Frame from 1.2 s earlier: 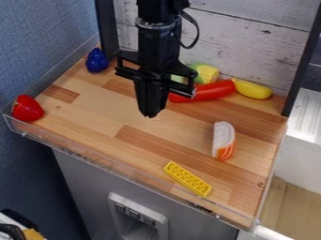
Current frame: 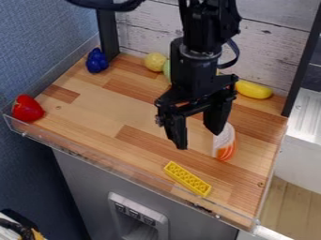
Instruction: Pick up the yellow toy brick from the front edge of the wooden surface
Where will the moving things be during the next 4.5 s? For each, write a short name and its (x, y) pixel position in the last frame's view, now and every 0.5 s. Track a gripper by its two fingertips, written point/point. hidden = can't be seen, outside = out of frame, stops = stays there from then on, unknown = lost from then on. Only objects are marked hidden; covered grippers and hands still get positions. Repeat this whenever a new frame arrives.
yellow toy brick: (188, 179) (188, 179) (191, 179) (196, 177) (200, 174) (199, 144) (198, 97) (150, 54) (103, 37) (84, 30)
black robot gripper: (182, 149)/(216, 134) (172, 177)/(214, 169) (172, 186)/(214, 180) (184, 185)/(212, 180) (194, 181)/(209, 176) (190, 154)/(205, 154) (185, 112)/(200, 118) (139, 59)/(151, 63) (92, 41)/(106, 44) (74, 33)/(86, 36)

